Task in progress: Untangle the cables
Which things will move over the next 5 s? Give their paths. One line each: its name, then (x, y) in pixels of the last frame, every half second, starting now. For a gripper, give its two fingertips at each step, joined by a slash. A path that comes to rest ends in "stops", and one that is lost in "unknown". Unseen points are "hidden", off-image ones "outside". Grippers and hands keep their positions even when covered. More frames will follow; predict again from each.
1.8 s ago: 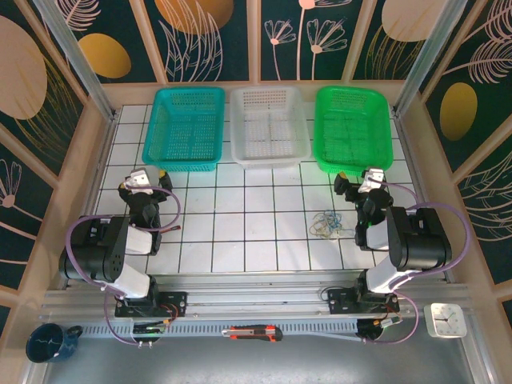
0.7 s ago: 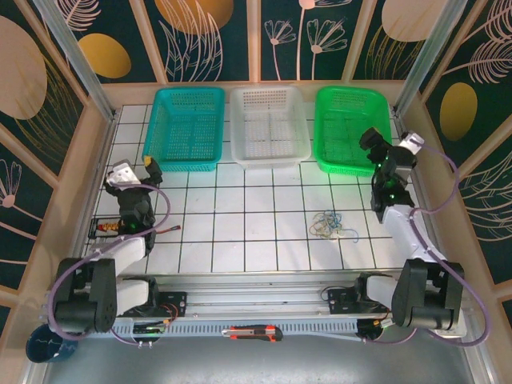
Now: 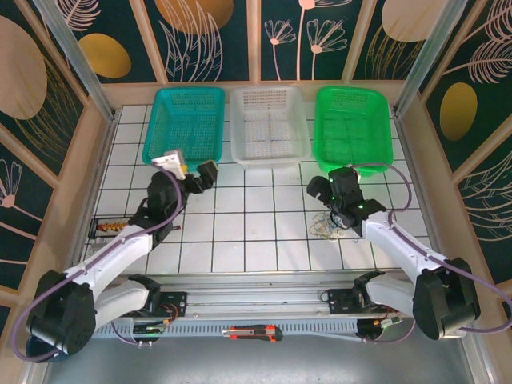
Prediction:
tangled cable bundle: (327, 226) (327, 226) (282, 221) (260, 213) (260, 213) (260, 213) (260, 213) (260, 213) (265, 207) (260, 196) (257, 198)
blue cable: (334, 223) hidden hidden (266, 208) (266, 207) (266, 207) (266, 207) (266, 206) (268, 199) (266, 189) (262, 192)
yellow cable: (323, 229) (323, 229) (278, 225) (257, 217) (257, 217) (257, 217) (257, 217) (257, 217) (264, 213) (259, 200) (256, 199)
robot's left gripper: (185, 166)/(210, 162) (209, 173)/(236, 172) (209, 173)/(236, 172) (206, 174)/(232, 172) (210, 174)/(235, 172) (213, 176)/(238, 174) (215, 175)/(239, 174) (216, 176)/(240, 174) (219, 175)/(243, 176) (228, 180)/(250, 188) (231, 179)/(253, 189)
robot's right gripper: (315, 185)/(336, 198) (316, 204)/(338, 220) (267, 204)/(290, 216) (248, 182)/(269, 192) (292, 203)/(304, 210) (288, 207)/(295, 213) (288, 210)/(296, 216) (287, 211)/(293, 216) (284, 192)/(285, 192) (269, 172)/(269, 172) (258, 178)/(258, 178)

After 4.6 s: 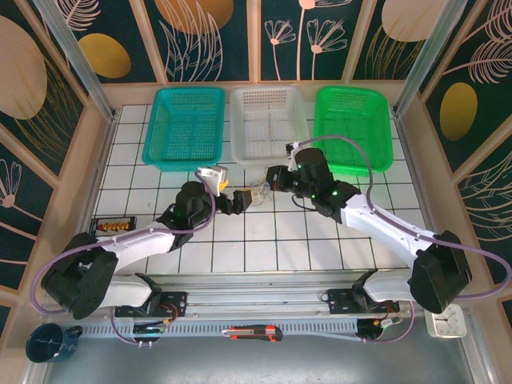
tangled cable bundle: (258, 194) (257, 199) (245, 205) (244, 203) (244, 201) (254, 189) (265, 197) (266, 202) (258, 205) (257, 208) (256, 211)
blue cable: (265, 187) (261, 193) (246, 192) (244, 190) (243, 182) (258, 160) (267, 173) (265, 186) (258, 190) (262, 168) (281, 138)
yellow cable: (257, 197) (255, 200) (245, 207) (244, 204) (244, 203) (252, 192) (262, 200) (263, 204) (257, 210) (257, 212) (257, 215)
robot's left gripper: (229, 181)/(250, 189) (232, 179)/(253, 190) (235, 181)/(255, 192) (236, 178)/(255, 188) (243, 186)/(253, 191) (243, 192)/(250, 196) (237, 193)/(252, 201) (238, 186)/(255, 196) (253, 179)/(264, 187) (259, 188)/(261, 189) (256, 195)/(257, 196)
robot's right gripper: (267, 173)/(267, 173) (256, 180)/(256, 180) (250, 180)/(250, 180) (246, 181)/(246, 181) (239, 162)/(239, 162) (267, 121)/(267, 121) (268, 135)/(268, 135) (260, 158)/(260, 158) (251, 166)/(251, 166) (253, 147)/(253, 147) (300, 100)/(300, 100)

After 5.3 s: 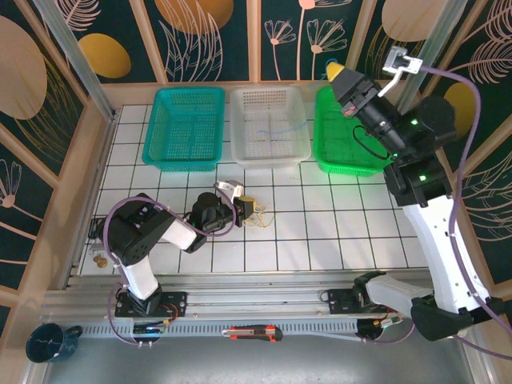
blue cable: (302, 114) (329, 96) (351, 100) (350, 123) (346, 128) (343, 131) stops
robot's left gripper: (253, 201)/(255, 202) (251, 201)/(255, 204) (243, 186)/(259, 194) (237, 177)/(255, 183) (234, 175)/(252, 180) (234, 177)/(252, 181) (232, 180)/(251, 183) (224, 193)/(243, 192) (221, 193)/(241, 192) (224, 191)/(245, 192) (227, 192)/(248, 194)
robot's right gripper: (330, 67)/(330, 67) (348, 52)/(348, 52) (364, 58)/(364, 58) (359, 100)/(359, 100) (355, 110)/(358, 112) (343, 119)/(357, 130) (332, 123)/(346, 132) (272, 180)/(284, 184) (263, 197)/(273, 200) (266, 201)/(266, 201) (264, 193)/(276, 196)

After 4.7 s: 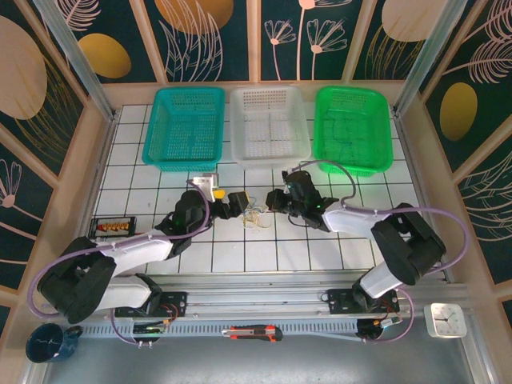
tangled cable bundle: (255, 213) (255, 213) (255, 213) (256, 213) (257, 210) (259, 205) (258, 200) (266, 178) (263, 202) stops
yellow cable: (256, 218) (256, 218) (256, 218) (256, 218) (257, 214) (259, 209) (258, 202) (265, 182) (261, 202) stops
robot's left gripper: (225, 192)/(246, 193) (227, 191)/(248, 193) (229, 191)/(250, 193) (230, 192)/(251, 194) (233, 191)/(254, 194) (242, 191)/(262, 197) (251, 198)/(263, 202) (250, 202)/(262, 207) (240, 202)/(257, 209) (241, 183)/(258, 196) (234, 182)/(254, 197)
robot's right gripper: (268, 199)/(268, 199) (264, 199)/(278, 202) (264, 206)/(274, 208) (270, 204)/(270, 204) (270, 192)/(270, 192) (267, 184)/(267, 184) (261, 159)/(261, 159) (270, 136)/(270, 136) (275, 170)/(275, 170) stops

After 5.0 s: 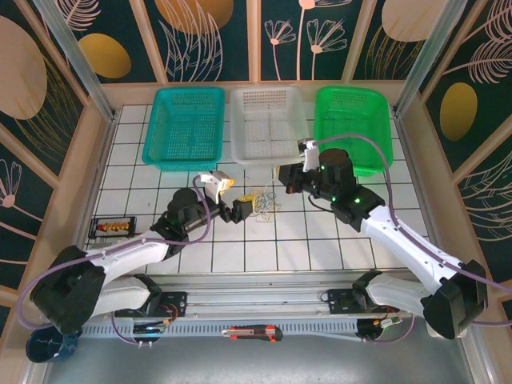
yellow cable: (258, 201) (253, 198) (253, 196) (252, 194) (252, 191) (252, 190) (251, 189) (251, 189) (251, 189) (254, 186) (257, 184)
robot's left gripper: (234, 181)/(254, 196) (235, 194)/(253, 203) (246, 199)/(253, 203) (258, 199)/(258, 199) (261, 198)/(262, 199) (261, 194)/(261, 195) (260, 193)/(260, 193) (257, 190)/(257, 191) (257, 191)/(257, 191) (257, 191)/(257, 191) (249, 185)/(259, 198)
robot's right gripper: (278, 169)/(278, 169) (289, 209)/(289, 209) (283, 194)/(297, 195) (274, 183)/(287, 182) (264, 186)/(275, 183) (267, 185)/(279, 183) (268, 178)/(278, 178) (262, 176)/(268, 183) (255, 177)/(258, 184) (252, 178)/(252, 178) (265, 168)/(265, 168)

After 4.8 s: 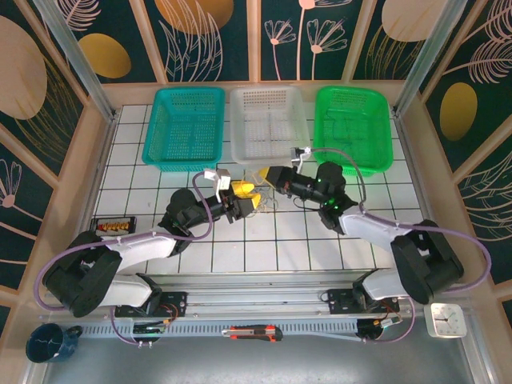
yellow cable: (256, 183) (258, 184) (260, 185) (261, 186) (260, 185) (261, 180) (262, 174) (258, 168) (227, 134) (195, 125) (193, 129)
robot's left gripper: (254, 186)/(259, 195) (234, 177)/(248, 191) (229, 175)/(240, 182) (234, 176)/(247, 184) (254, 176)/(265, 186) (270, 193)/(270, 193) (277, 199)/(277, 200) (272, 195)/(272, 195) (224, 133)/(225, 133) (190, 115)/(192, 113) (181, 122)/(198, 113)
robot's right gripper: (260, 173)/(260, 173) (272, 169)/(273, 169) (279, 173)/(279, 173) (278, 173)/(279, 173) (275, 175)/(275, 175) (274, 163)/(274, 163) (271, 150)/(271, 150) (269, 146)/(271, 146) (276, 144)/(286, 149) (281, 167)/(293, 171) (269, 186)/(284, 187)

